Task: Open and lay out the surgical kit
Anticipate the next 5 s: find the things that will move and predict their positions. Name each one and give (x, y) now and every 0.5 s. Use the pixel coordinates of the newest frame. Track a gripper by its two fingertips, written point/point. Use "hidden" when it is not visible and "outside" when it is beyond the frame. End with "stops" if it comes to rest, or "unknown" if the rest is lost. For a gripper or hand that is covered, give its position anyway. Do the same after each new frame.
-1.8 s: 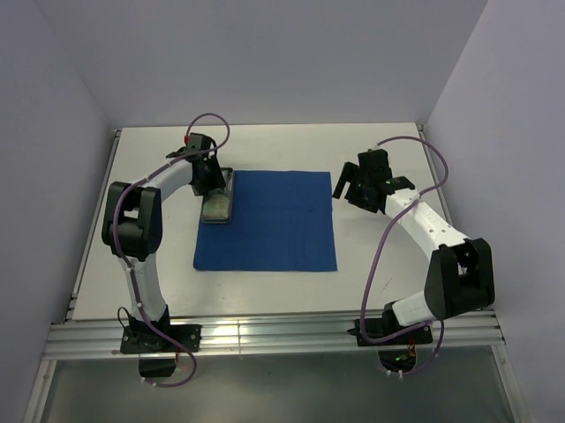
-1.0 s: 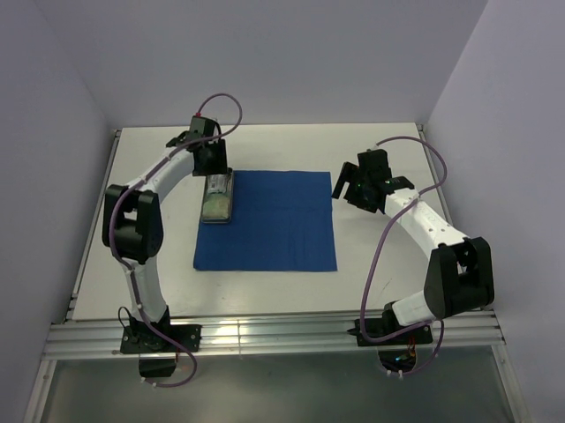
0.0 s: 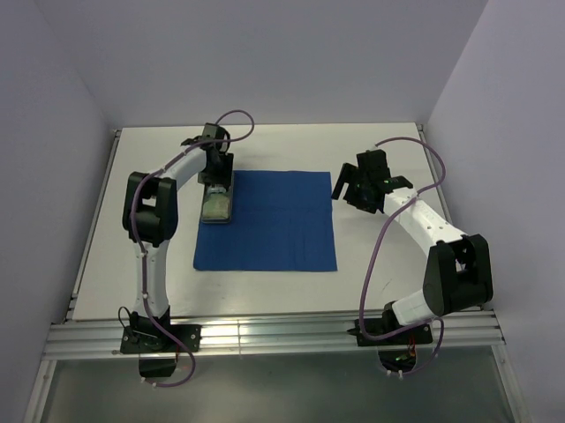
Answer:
white and teal packet: (217, 183) (217, 182) (231, 162) (248, 209) (259, 246) (258, 259) (257, 259) hidden hidden hidden (262, 249)
left gripper: (210, 185)/(226, 187) (214, 182)/(222, 181) (233, 172)/(236, 171) (247, 216)/(251, 215) (256, 251)/(261, 250) (257, 262)/(262, 260) (255, 252)/(258, 243) (256, 228)/(250, 201) (257, 205)/(243, 159) (235, 213)/(225, 187) (231, 239)/(230, 225)
right gripper: (334, 198)/(348, 203) (333, 195)/(348, 200) (325, 183)/(343, 190) (294, 225)/(313, 235) (272, 260)/(297, 269) (268, 276)/(290, 271) (263, 281)/(273, 259) (264, 278)/(270, 263) (265, 274)/(267, 267) (269, 265)/(270, 260) (267, 256)/(268, 252)

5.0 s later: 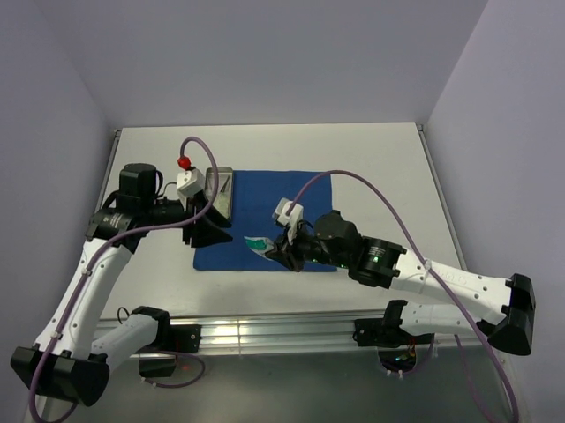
white and teal packet: (261, 248) (263, 224) (267, 199) (271, 191) (271, 192) (268, 210) (265, 229) (266, 269) (265, 277) hidden hidden
left gripper: (232, 240)/(231, 225) (241, 225)/(242, 208) (245, 216)/(247, 207) (246, 207)/(248, 203) (251, 208)/(252, 205) (250, 221)/(252, 218) (250, 235)/(252, 232) (251, 267)/(254, 264) stops
right gripper: (266, 256)/(267, 252) (260, 235)/(260, 231) (260, 209)/(260, 206) (263, 200)/(264, 196) (264, 199)/(265, 196) (284, 207)/(299, 194) (302, 217)/(331, 194) (277, 287)/(282, 253) (271, 304)/(273, 255) (267, 304)/(269, 257) (266, 296)/(267, 268)

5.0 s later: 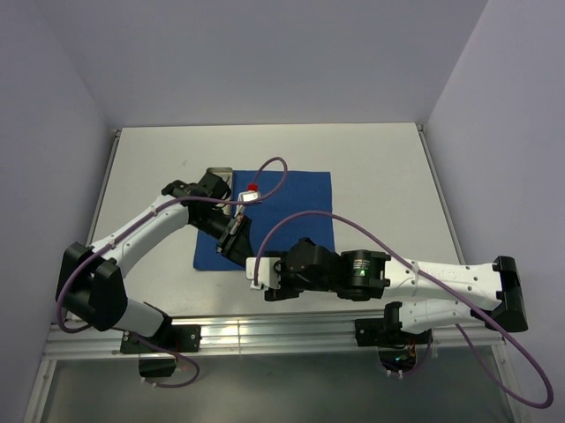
white and teal packet: hidden hidden (282, 220) (300, 203) (308, 198) (312, 196) stops
left gripper: (252, 270)/(256, 266) (229, 218)/(230, 215) (202, 178)/(171, 151) (194, 177)/(168, 148) (192, 180)/(167, 151) (194, 182)/(167, 153) (195, 182)/(168, 153) (196, 184)/(171, 157) (191, 203)/(190, 194) (199, 212)/(206, 211) (206, 209)/(215, 209)
right gripper: (266, 295)/(267, 269) (268, 290)/(269, 280) (282, 228)/(284, 225) (298, 204)/(301, 203) (305, 199)/(309, 199) (307, 197)/(312, 197) (305, 194)/(319, 196) (297, 190)/(327, 196) (300, 177)/(334, 186) (299, 185)/(333, 193) (298, 189)/(332, 197)

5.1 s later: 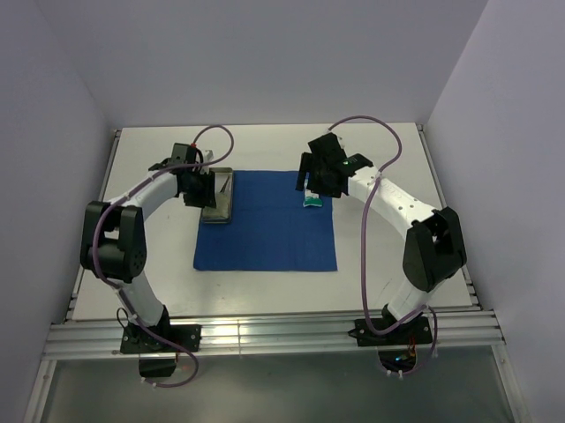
clear pouch with pale yellow contents: (215, 206) (215, 206) (215, 205) (216, 182) (235, 182) (263, 185) (287, 188) stops
left gripper: (207, 207)/(216, 207) (210, 210)/(215, 209) (211, 209)/(214, 208) (209, 186)/(212, 185) (227, 188)/(230, 186) (256, 190)/(259, 189) (280, 192)/(283, 190) (277, 192)/(283, 191) (275, 193)/(283, 191) (253, 169)/(259, 166) (225, 158)/(228, 155)
right gripper: (298, 189)/(332, 197) (298, 189)/(332, 197) (298, 189)/(332, 197) (296, 189)/(330, 197) (297, 186)/(325, 195) (308, 184)/(331, 191) (317, 182)/(335, 189) (315, 183)/(335, 189) (314, 184)/(334, 190) (305, 184)/(316, 188) (286, 184)/(289, 186)

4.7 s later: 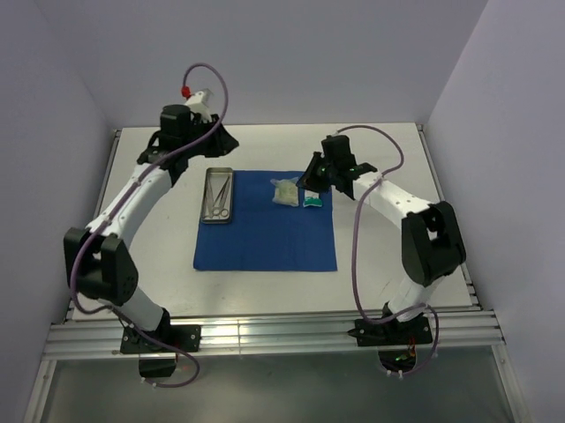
left gripper: (235, 148)/(238, 144) (216, 167)/(219, 165) stops
right gripper: (298, 184)/(301, 186) (276, 184)/(279, 187) (268, 183)/(270, 186) (267, 192)/(269, 195) (267, 193)/(268, 196) (266, 178)/(268, 180) (277, 185)/(280, 187) (281, 198)/(284, 200) (280, 188)/(283, 190) (290, 186)/(293, 189) (306, 196)/(309, 199)

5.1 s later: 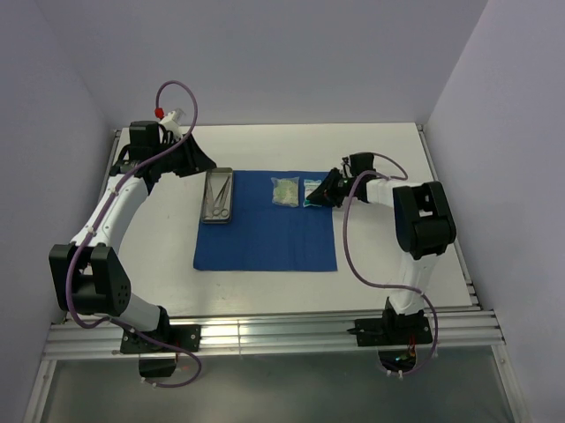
left gripper: (213, 167)/(216, 165) (212, 168)/(216, 165) (212, 169)/(216, 166) (212, 170)/(216, 168) (213, 171)/(216, 169) (211, 175)/(214, 173) (207, 180)/(211, 178) (203, 185)/(208, 184) (207, 189)/(212, 188) (209, 193)/(213, 193) (213, 197)/(216, 197)
right gripper: (306, 198)/(309, 201) (304, 197)/(307, 200) (303, 195)/(306, 198) (302, 192)/(305, 196) (301, 190)/(304, 194) (299, 183)/(306, 189) (295, 174)/(309, 181) (292, 165)/(313, 174) (294, 171)/(316, 179) (296, 175)/(318, 182) (298, 178)/(320, 185)

